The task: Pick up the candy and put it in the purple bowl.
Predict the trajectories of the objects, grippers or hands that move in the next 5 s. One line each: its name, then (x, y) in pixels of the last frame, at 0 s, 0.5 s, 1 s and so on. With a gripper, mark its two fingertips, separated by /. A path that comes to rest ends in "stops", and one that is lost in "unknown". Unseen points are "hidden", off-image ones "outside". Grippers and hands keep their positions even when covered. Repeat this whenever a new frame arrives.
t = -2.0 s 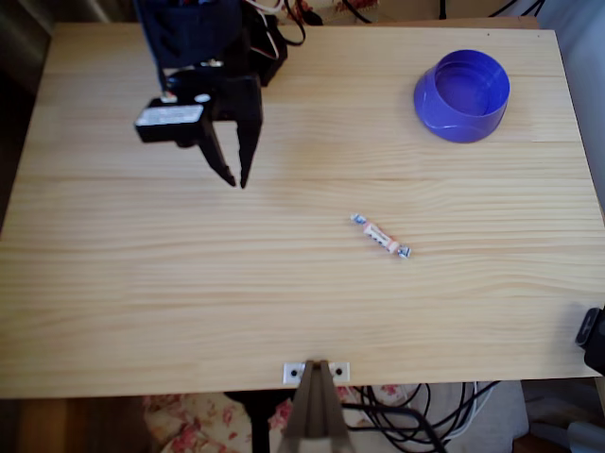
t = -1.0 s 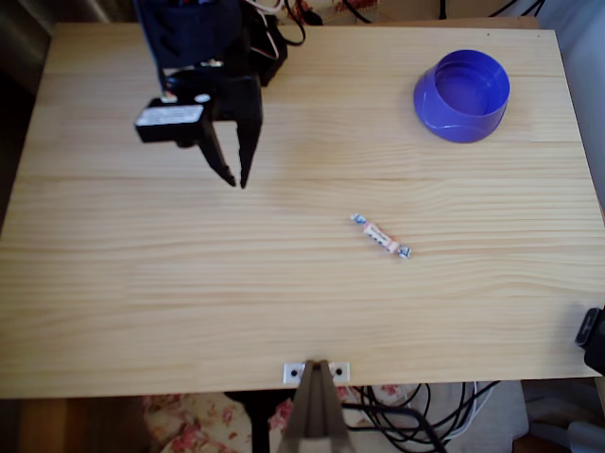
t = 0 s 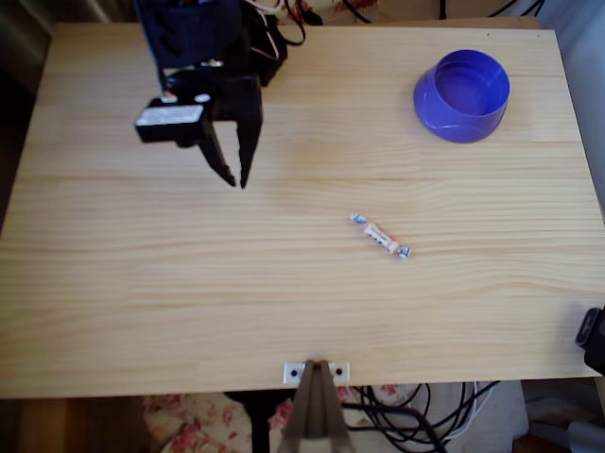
gripper: (242, 188)/(239, 188) (242, 188)/(239, 188) (242, 188)/(239, 188) (242, 188)/(239, 188) (242, 188)/(239, 188) (242, 188)/(239, 188) (242, 188)/(239, 188) (242, 188)/(239, 188) (249, 188)/(248, 188) (296, 175)/(296, 176) (338, 213)/(338, 213)

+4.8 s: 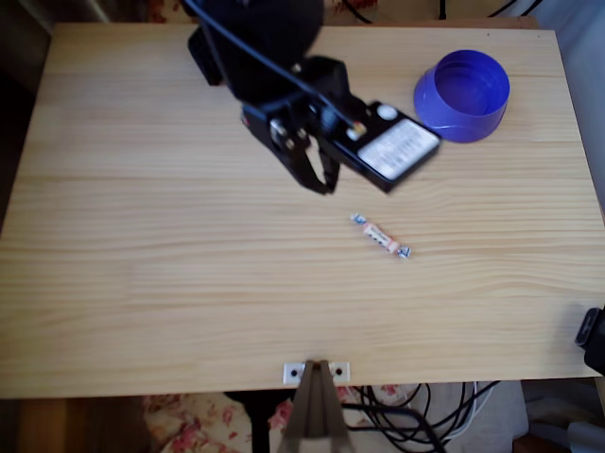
pink wrapped candy: (380, 236) (380, 236) (380, 236) (380, 236) (382, 237) (379, 234) (398, 191) (466, 107) (522, 35) (502, 61) (478, 86)
gripper: (327, 193)/(326, 193) (365, 217)/(357, 222) (428, 203)/(411, 217) (390, 215)/(375, 226) (388, 227)/(373, 238) (388, 239)/(382, 244) (397, 193)/(391, 200) (474, 109)/(471, 117) (536, 22)/(535, 31) (519, 57)/(517, 66) (500, 72)/(497, 84)

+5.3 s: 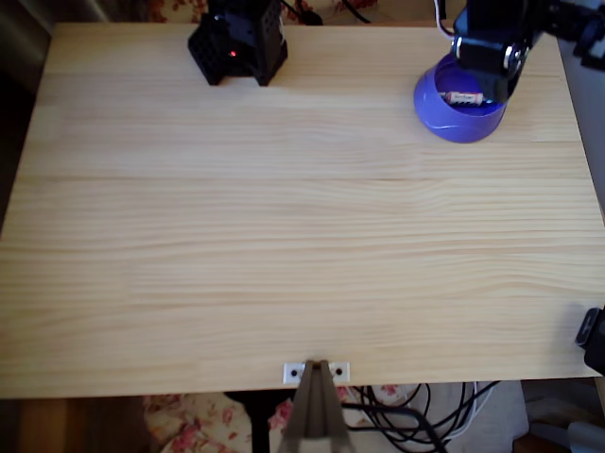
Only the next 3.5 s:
gripper: (507, 98)/(507, 99) (419, 166)/(419, 166) (290, 208)/(290, 208) (229, 179)/(228, 179) (195, 165)/(195, 165) (204, 176)/(204, 176) (216, 177)/(216, 177) (199, 175)/(199, 175)

